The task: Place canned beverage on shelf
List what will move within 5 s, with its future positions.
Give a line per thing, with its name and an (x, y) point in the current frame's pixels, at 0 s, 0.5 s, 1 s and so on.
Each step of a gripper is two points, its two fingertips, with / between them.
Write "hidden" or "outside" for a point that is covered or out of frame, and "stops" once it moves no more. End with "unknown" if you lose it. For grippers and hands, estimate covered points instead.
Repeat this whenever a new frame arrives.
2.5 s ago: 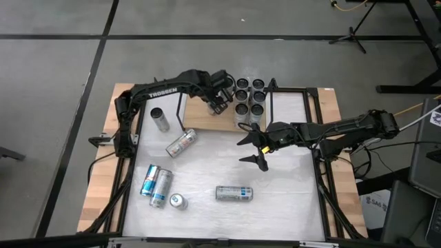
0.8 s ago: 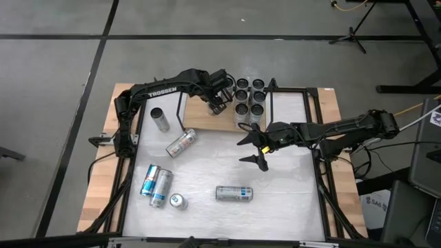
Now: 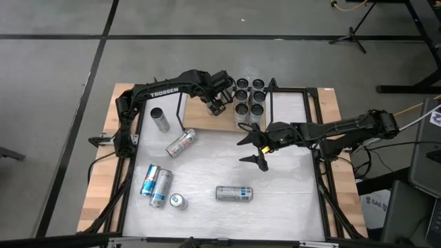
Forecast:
robot's left gripper: (209, 95)/(217, 105) (208, 91)/(216, 101) (200, 90)/(208, 102) (178, 96)/(186, 107) (150, 103)/(162, 110) (152, 109)/(163, 115) (152, 107)/(164, 114) (152, 108)/(164, 113) (151, 106)/(163, 111) stops

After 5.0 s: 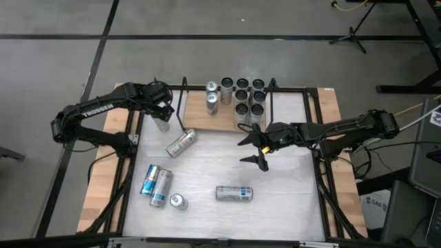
silver can with black top: (160, 119) (160, 119) (160, 119) (160, 119) (163, 116) (185, 131) (206, 147) hidden hidden hidden hidden
robot's left gripper: (149, 105)/(164, 112) (148, 108)/(163, 115) (151, 115)/(165, 122) (155, 115)/(166, 119) (156, 108)/(165, 112) (165, 119)/(174, 123) (210, 140)/(214, 149) (217, 143)/(220, 153) (217, 142)/(220, 154) (217, 141)/(221, 155) (212, 138)/(216, 153)

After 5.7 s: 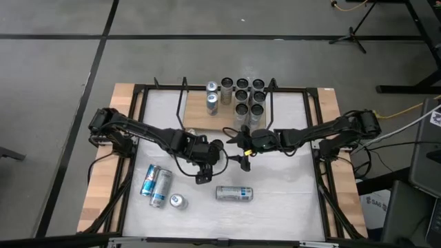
silver can with black top: (215, 150) (214, 149) (214, 149) (214, 148) (216, 150) (218, 151) (218, 149) (216, 146) (218, 141) (221, 140) (221, 139)
robot's left gripper: (211, 156)/(212, 171) (210, 150)/(213, 164) (212, 143)/(215, 157) (204, 146)/(207, 160) (208, 153)/(212, 167) (213, 149)/(217, 163) (214, 143)/(218, 157) (209, 140)/(213, 155) (221, 129)/(221, 145) (224, 133)/(223, 148) (224, 134)/(222, 149)
robot's right gripper: (226, 157)/(227, 143) (223, 158)/(224, 144) (225, 167)/(223, 153) (227, 167)/(225, 153) (228, 158)/(228, 145) (227, 159)/(227, 146) (228, 163)/(226, 149) (231, 163)/(229, 149) (238, 160)/(237, 146) stops

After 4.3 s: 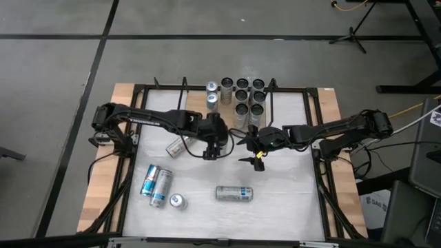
silver can with black top: (220, 141) (221, 140) (222, 137) (222, 135) (223, 128) (224, 114) (225, 103) stops
robot's left gripper: (224, 132)/(223, 148) (224, 133)/(222, 148) (224, 135)/(222, 150) (223, 136)/(223, 147) (226, 119)/(226, 130) (224, 100)/(225, 111) (225, 96)/(227, 106) (226, 95)/(227, 105) stops

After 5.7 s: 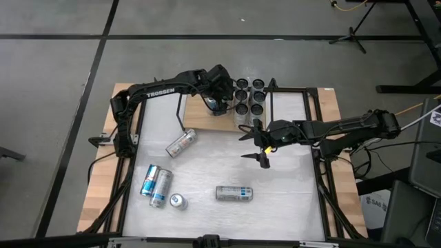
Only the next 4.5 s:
robot's left gripper: (227, 91)/(228, 105) (225, 88)/(227, 103) (227, 89)/(228, 105) (215, 106)/(216, 122) (199, 128)/(203, 144) (188, 163)/(194, 179) (171, 189)/(187, 196) (169, 199)/(186, 203) stops

